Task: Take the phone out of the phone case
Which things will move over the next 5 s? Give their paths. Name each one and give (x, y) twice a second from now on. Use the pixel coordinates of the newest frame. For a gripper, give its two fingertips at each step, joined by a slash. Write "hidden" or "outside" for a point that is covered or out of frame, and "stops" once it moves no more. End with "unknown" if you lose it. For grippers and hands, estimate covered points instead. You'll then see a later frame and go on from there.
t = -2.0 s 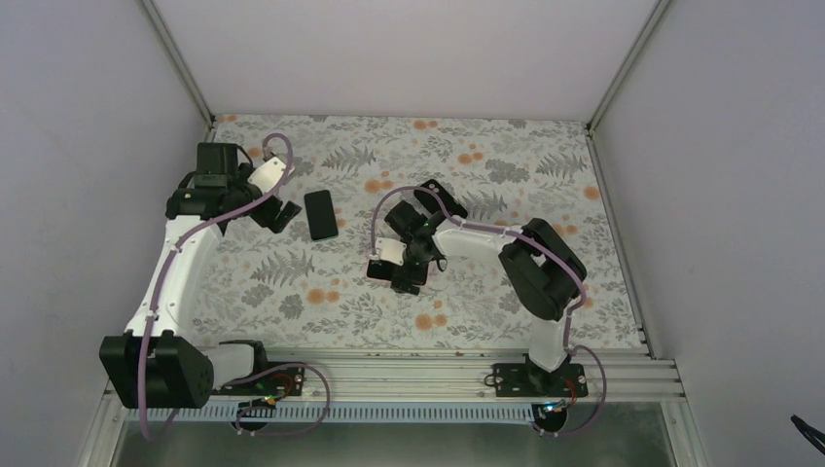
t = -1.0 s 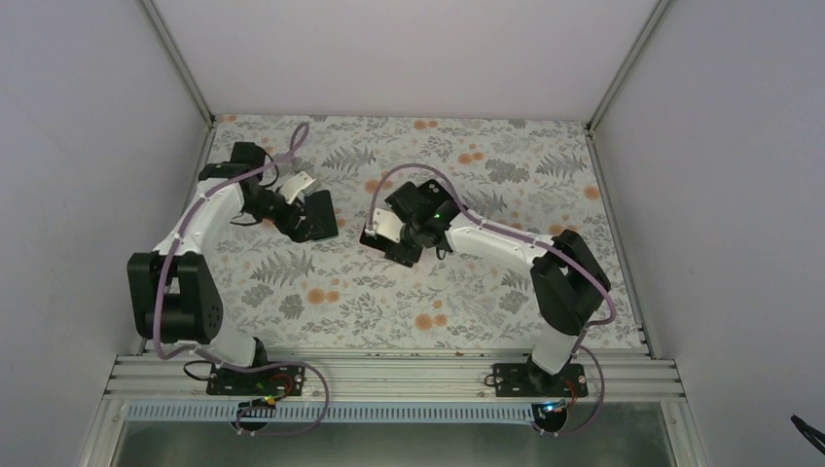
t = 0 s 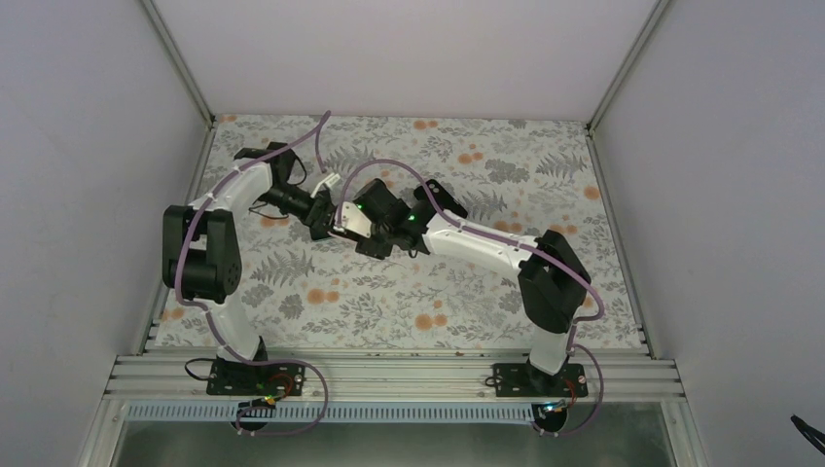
black-screened smartphone: (357, 236) (359, 233) (362, 231) (363, 228) (365, 228) (365, 227) (367, 227) (367, 228) (376, 240) (380, 243) (384, 246)
pink phone case: (357, 236) (359, 233) (362, 231) (363, 228) (365, 228) (365, 227) (367, 227) (367, 228) (376, 240) (380, 243) (384, 246)
robot's left gripper: (345, 223)/(350, 228) (347, 226)/(348, 227) (347, 227)/(348, 230) (348, 223)/(348, 226) (349, 224)/(349, 227) (349, 223)/(349, 226) (351, 223)/(351, 226) (354, 225)/(355, 228) (364, 242)/(364, 245) stops
robot's right gripper: (363, 243)/(373, 213) (360, 249)/(372, 209) (408, 239)/(419, 199) (410, 246)/(419, 209) (403, 242)/(412, 207) (402, 239)/(412, 205) (402, 235)/(412, 204) (403, 235)/(414, 206) (402, 217)/(414, 188) (409, 217)/(420, 186) (425, 249)/(430, 215)

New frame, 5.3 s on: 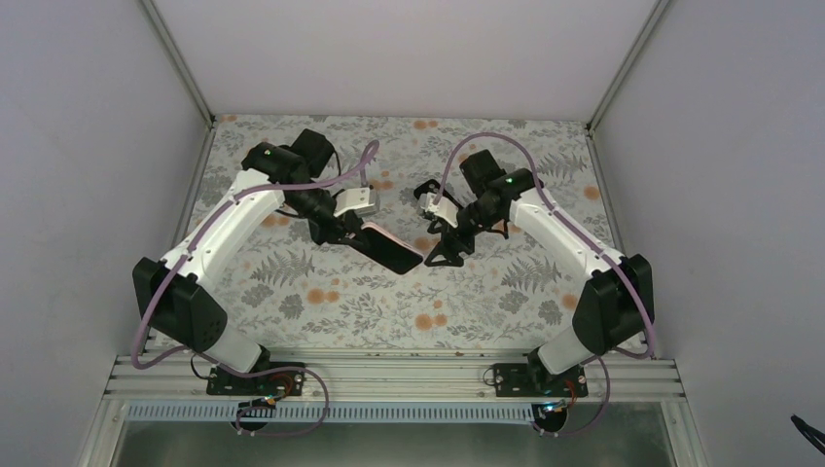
black-screened smartphone: (387, 248) (388, 245) (388, 245) (388, 245) (387, 242) (389, 238) (392, 240) (388, 245) (393, 226) (397, 207) (408, 169)
pink phone case: (387, 248) (388, 245) (388, 245) (388, 245) (387, 242) (389, 238) (392, 240) (388, 245) (393, 226) (397, 207) (408, 169)
robot's left gripper: (369, 241)/(369, 244) (369, 238)/(369, 241) (369, 238)/(369, 241) (370, 238)/(369, 241) (369, 237)/(369, 240) (373, 233)/(373, 236) (383, 235)/(383, 238) (374, 232)/(374, 236) (366, 222)/(367, 225) (367, 146)/(380, 185) (373, 142)/(391, 189)
robot's right gripper: (427, 263)/(431, 232) (426, 259)/(431, 228) (428, 260)/(431, 229) (428, 261)/(431, 231) (425, 255)/(429, 227) (422, 240)/(431, 215) (412, 245)/(413, 217) (402, 251)/(398, 225) (395, 239)/(394, 237) (404, 226)/(404, 225) (435, 152)/(436, 152)

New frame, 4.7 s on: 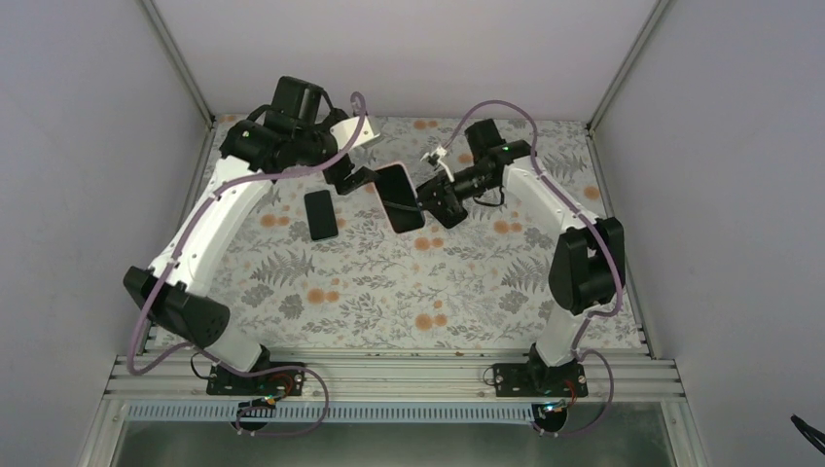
black-screened smartphone: (400, 197) (413, 147) (424, 100) (426, 95) (427, 94) (427, 93) (427, 91) (427, 89) (423, 92) (421, 91) (412, 96)
pink phone case: (400, 197) (413, 147) (424, 100) (426, 95) (427, 94) (427, 93) (427, 91) (427, 89) (423, 93) (423, 92) (426, 102)
robot's left gripper: (362, 136)/(378, 178) (403, 151)/(416, 196) (438, 114)/(457, 156) (415, 107)/(437, 146) (418, 107)/(440, 147) (414, 103)/(437, 143) (415, 101)/(438, 140) (416, 102)/(438, 133) (412, 110)/(423, 121) (412, 112)/(417, 116) (415, 116)/(416, 117)
robot's right gripper: (414, 205)/(414, 204) (437, 116)/(438, 116) (433, 120)/(435, 120) (435, 116)/(436, 116) (436, 116)/(437, 116) (436, 116)/(437, 116) (435, 116)/(436, 116) (435, 112)/(436, 112) (430, 112)/(431, 112) stops

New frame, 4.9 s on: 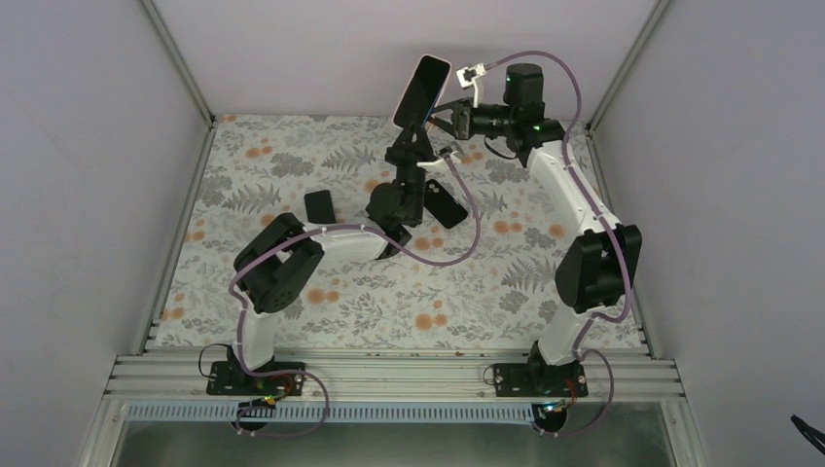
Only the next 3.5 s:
black-screened smartphone: (421, 93) (374, 110) (347, 154) (361, 211) (369, 223) stops
pink phone case: (423, 94) (438, 133) (451, 197) (456, 260) (458, 266) stops
robot's left gripper: (415, 115)/(416, 116) (351, 88)/(353, 89) (344, 176)/(345, 178) (359, 223)/(360, 224) (368, 227)/(370, 248) (366, 183)/(378, 226) (210, 176)/(255, 193) (221, 189)/(264, 203)
robot's right gripper: (425, 116)/(426, 116) (462, 122)/(464, 121) (461, 215)/(462, 215) (472, 272)/(473, 271) (473, 281)/(484, 275) (502, 240)/(538, 223) (534, 215)/(575, 212) (538, 214)/(580, 211)

